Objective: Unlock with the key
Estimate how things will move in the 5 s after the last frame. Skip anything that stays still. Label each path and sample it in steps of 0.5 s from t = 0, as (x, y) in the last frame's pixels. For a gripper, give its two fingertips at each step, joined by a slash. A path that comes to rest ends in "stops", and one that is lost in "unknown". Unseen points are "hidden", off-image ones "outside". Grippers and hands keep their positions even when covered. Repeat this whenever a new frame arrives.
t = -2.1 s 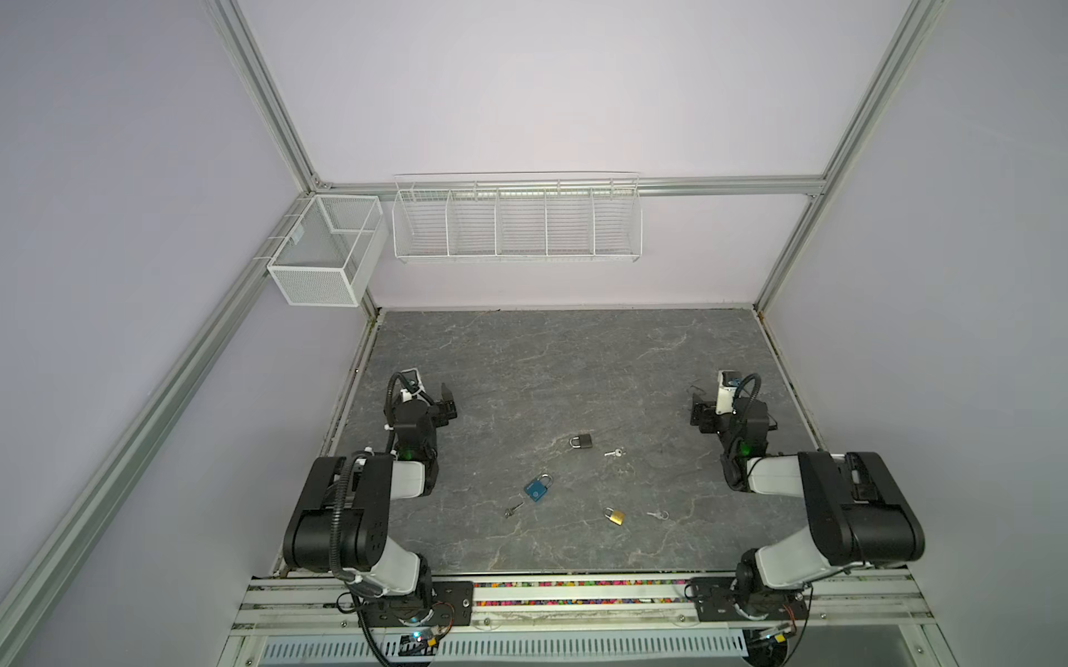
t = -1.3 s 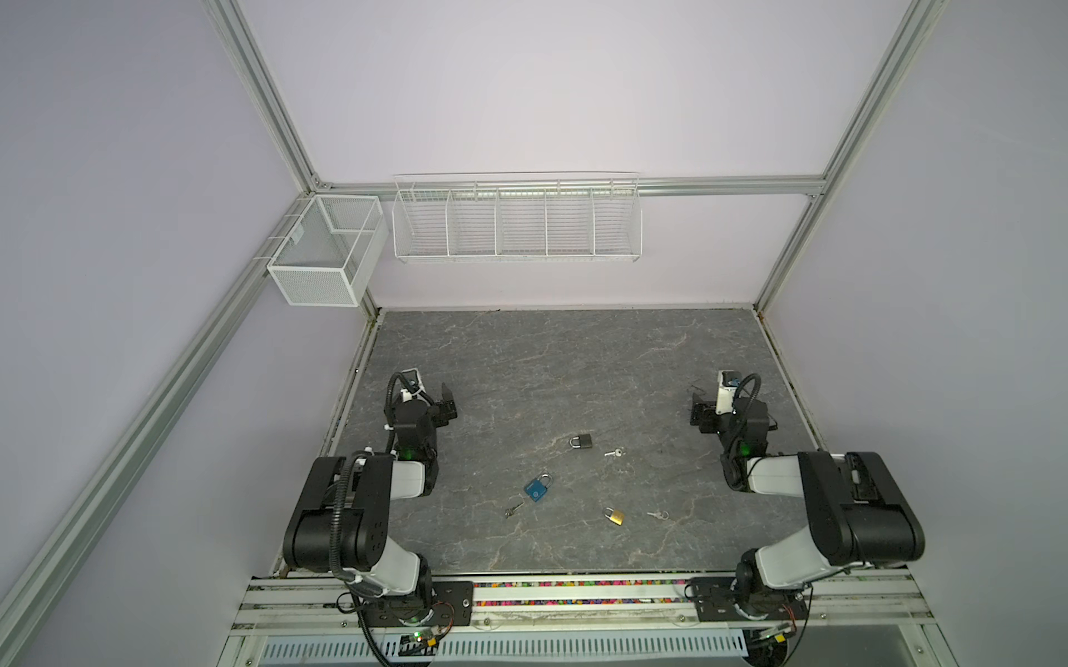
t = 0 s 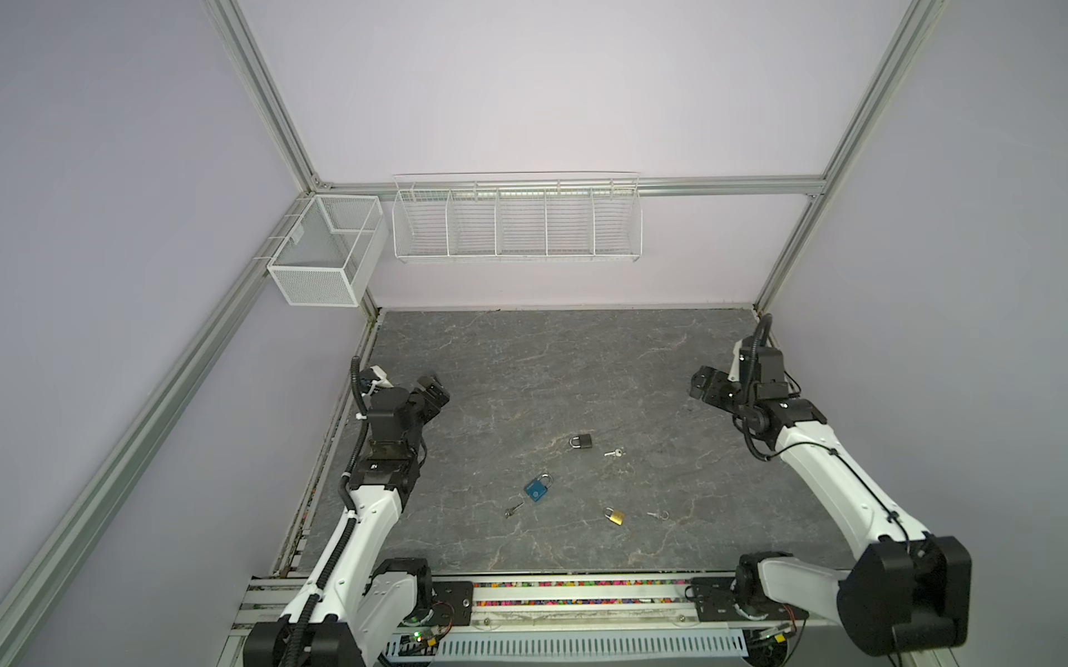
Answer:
silver keys: (614, 452) (614, 452) (614, 452) (614, 452) (614, 452) (614, 452) (615, 447) (624, 427) (621, 403) (619, 385) (616, 379)
robot's left gripper: (399, 401)/(432, 374) (467, 418)/(501, 397) (502, 424)/(537, 408) (500, 421)/(535, 405) (499, 421)/(534, 405) (499, 421)/(534, 405) (499, 422)/(535, 405) (514, 404)/(541, 384) (576, 399)/(586, 372) (602, 394)/(606, 370) (615, 383)/(612, 362)
robot's right gripper: (698, 375)/(734, 390) (635, 423)/(666, 436) (622, 437)/(640, 449) (619, 441)/(631, 449) (618, 441)/(626, 446) (619, 442)/(622, 444) (617, 440)/(617, 441) (623, 417)/(624, 418) (625, 390)/(626, 391) (624, 378)/(625, 378) (619, 371)/(619, 372)

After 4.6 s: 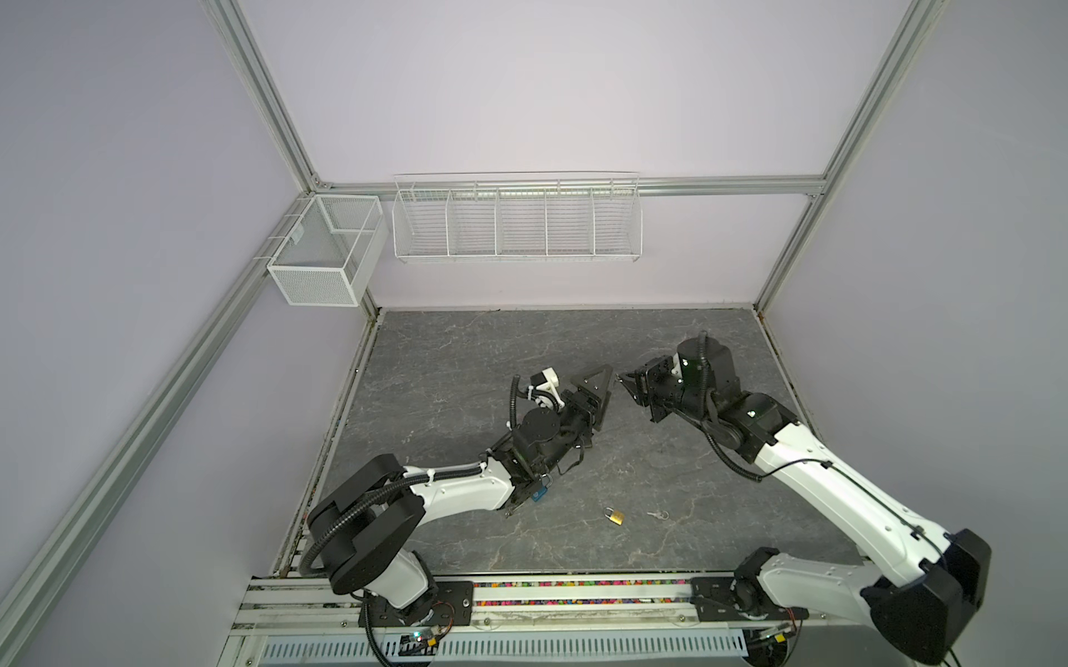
silver keys: (619, 380) (615, 379) (614, 377) (614, 376) (614, 377) (613, 377) (612, 378) (610, 379) (607, 361) (609, 354) (612, 352)
robot's left gripper: (609, 393)/(611, 369) (614, 381)/(611, 361) (612, 376)/(608, 361) (610, 373)/(607, 364) (607, 372)/(606, 365) (606, 375)/(606, 371) (605, 374)/(604, 372) (603, 373)/(603, 371) (590, 351)/(591, 350) (608, 342)/(609, 342) (615, 342)/(616, 342)
robot's right gripper: (624, 374)/(624, 375) (619, 371)/(619, 372) (622, 373)/(622, 374) (625, 372)/(625, 373) (626, 372)/(626, 373) (625, 373)/(625, 374) (623, 375)/(623, 375) (622, 371)/(623, 382) (618, 353)/(628, 367) (627, 372)/(629, 367) (622, 365)/(623, 361)

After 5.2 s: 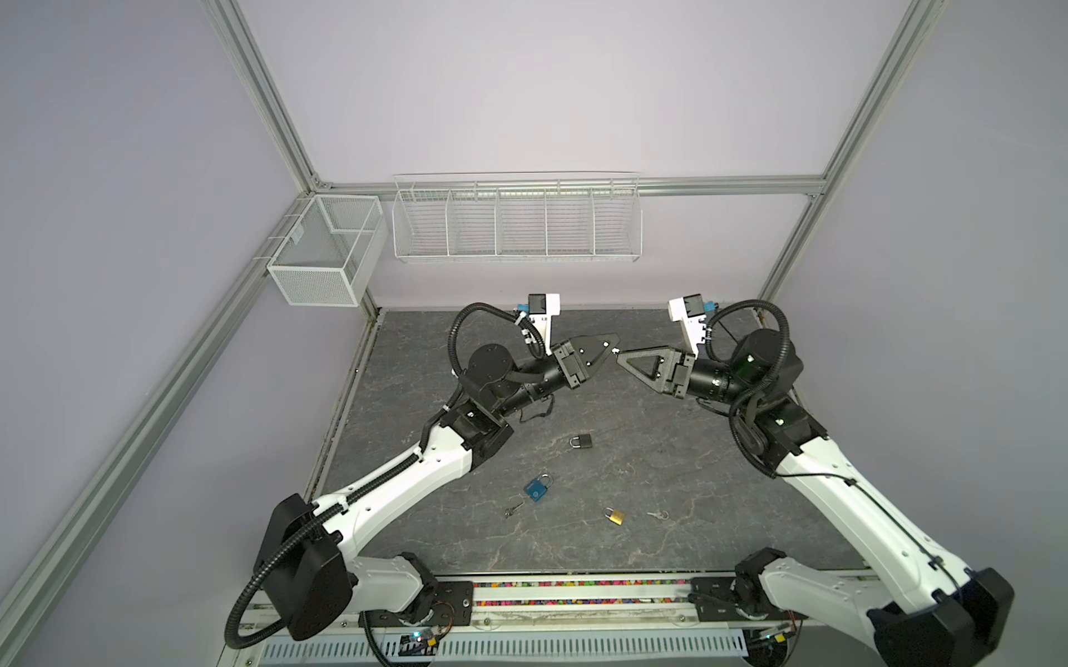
silver keys: (612, 349) (614, 349) (614, 350) (613, 349) (615, 351) (619, 353) (634, 388) (643, 413) (648, 417) (653, 417) (660, 418)
robot's left gripper: (617, 340)/(618, 340) (616, 337)/(617, 337) (616, 337)/(617, 337) (615, 337)/(616, 337) (614, 336)/(615, 335) (594, 336)/(607, 332) (570, 399)/(594, 382) (570, 459)/(593, 439) (577, 455)/(600, 436) (579, 444)/(602, 427) (580, 435)/(604, 422)
robot's right gripper: (621, 362)/(621, 358) (619, 360)/(619, 358) (622, 353)/(622, 352) (620, 354)/(620, 353) (619, 353)/(619, 353) (628, 359)/(629, 359) (644, 389)/(645, 389) (648, 417)/(649, 417) (660, 415)/(661, 416) stops

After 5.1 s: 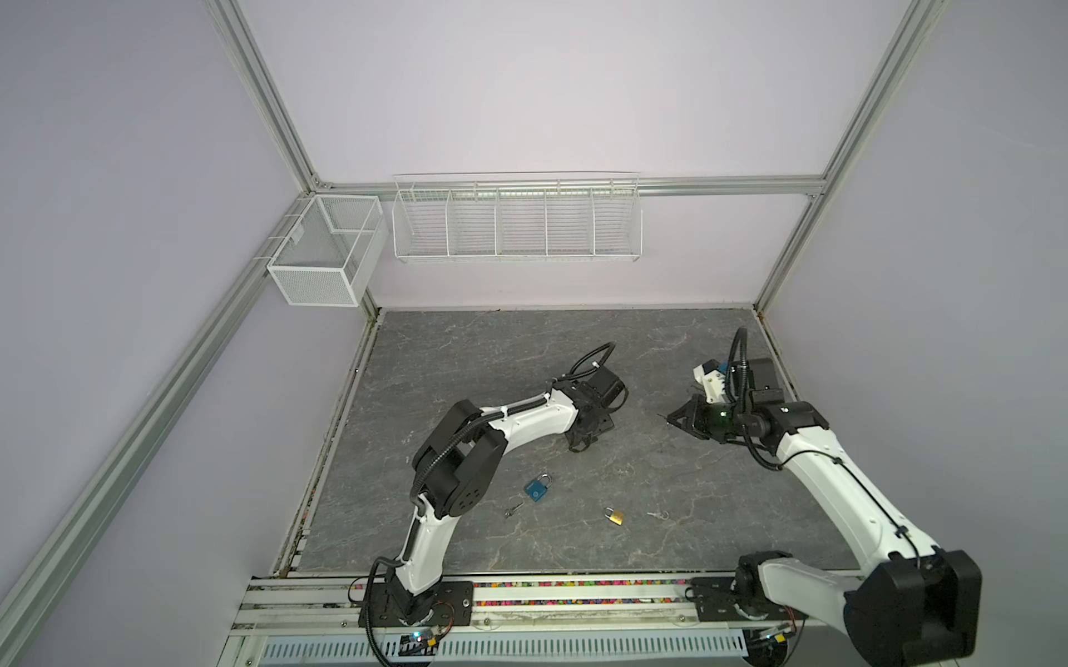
silver keys: (664, 419) (666, 419) (664, 417) (661, 420) (659, 421) (658, 422) (633, 412) (621, 397) (615, 398) stops
robot's left gripper: (580, 435)/(603, 424) (575, 442)/(599, 436) (579, 439)/(600, 434) (582, 438)/(597, 435) (584, 438)/(596, 435) (583, 435)/(595, 432) (590, 403)/(599, 393) (601, 394)/(606, 382) stops
robot's right gripper: (669, 417)/(670, 418) (671, 417)/(671, 417) (670, 416)/(671, 416) (669, 421)/(670, 421) (669, 420)/(670, 421) (668, 421)/(668, 421) (641, 414)/(642, 414) (629, 398)/(629, 398) (623, 399)/(623, 399) stops

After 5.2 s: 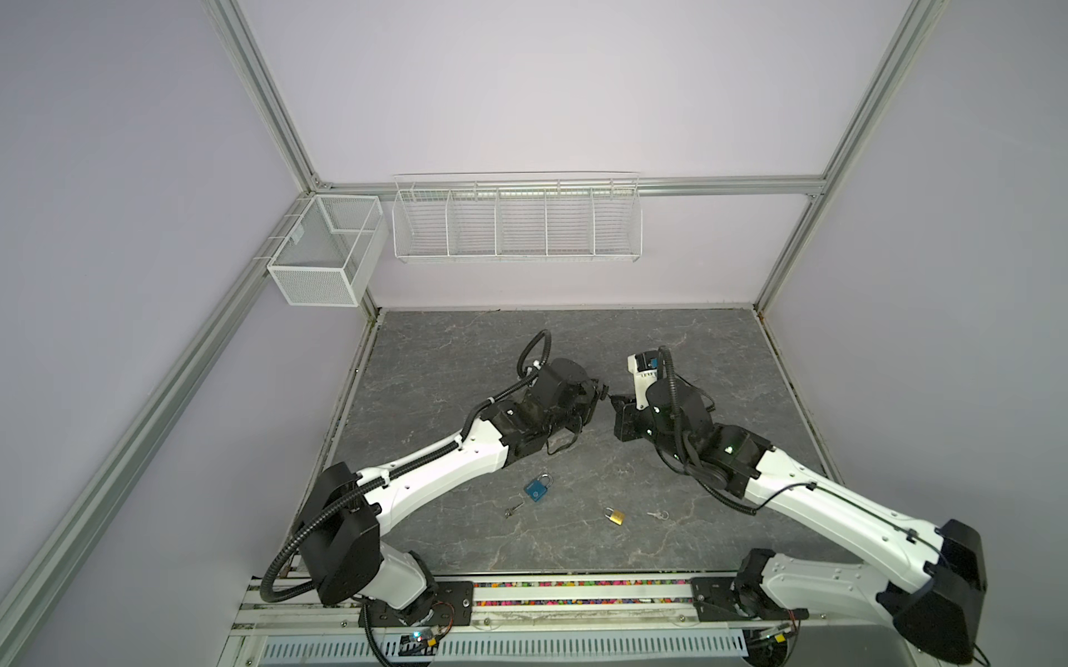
robot's left gripper: (597, 395)/(602, 383) (597, 394)/(602, 381) (596, 381)/(602, 369) (600, 367)/(604, 355) (589, 380)/(599, 372) (571, 383)/(584, 385) (590, 387)/(604, 395) stops
robot's right gripper: (615, 396)/(616, 396) (609, 392)/(610, 391) (609, 380)/(610, 380) (613, 368)/(614, 368) (622, 370)/(636, 373) (615, 379)/(645, 374) (596, 377)/(634, 371) (601, 367)/(642, 363) (609, 363)/(651, 357) (616, 370)/(659, 363) (629, 373)/(672, 367)

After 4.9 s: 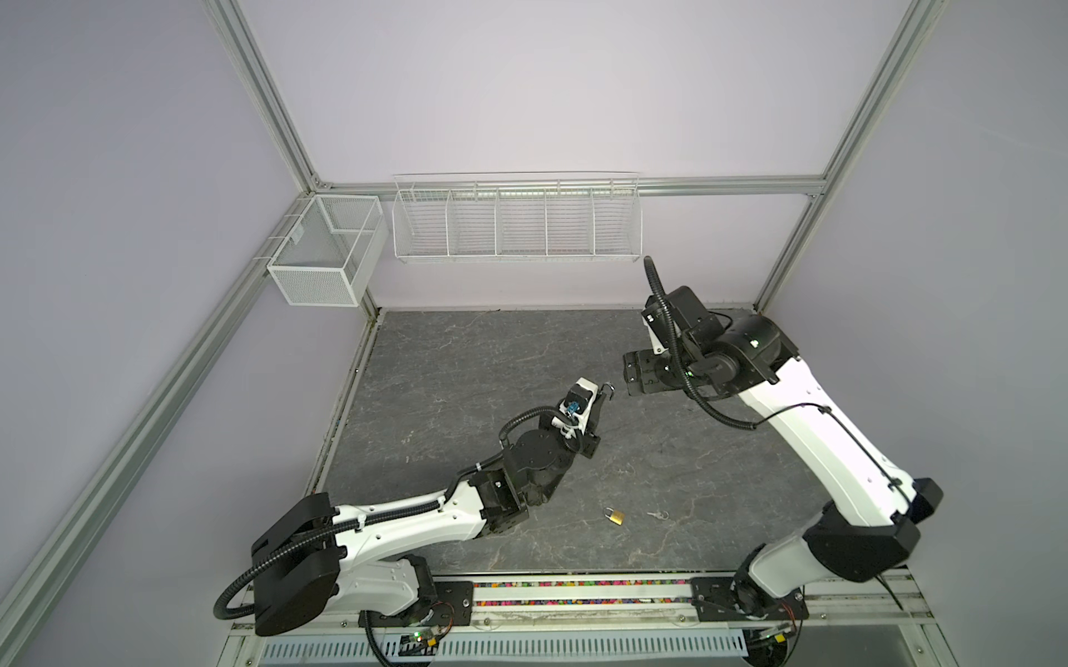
silver keys: (609, 390) (606, 385) (606, 385) (606, 384) (605, 382) (600, 384) (584, 397) hidden hidden hidden hidden
robot's left gripper: (588, 387)/(603, 395) (586, 385)/(601, 392) (586, 384)/(601, 391) (587, 384)/(602, 390) (587, 384)/(602, 390) (581, 382)/(596, 387) (565, 416)/(578, 417) (570, 428)/(583, 428) (560, 433)/(572, 432) (553, 437)/(565, 436) (549, 438)/(569, 436)
robot's right gripper: (629, 372)/(672, 367) (614, 385)/(654, 376) (613, 382)/(652, 373) (610, 385)/(651, 375) (615, 381)/(657, 371) (622, 382)/(664, 372) (643, 427)/(683, 424) (645, 437)/(685, 440) (647, 440)/(686, 444) stops

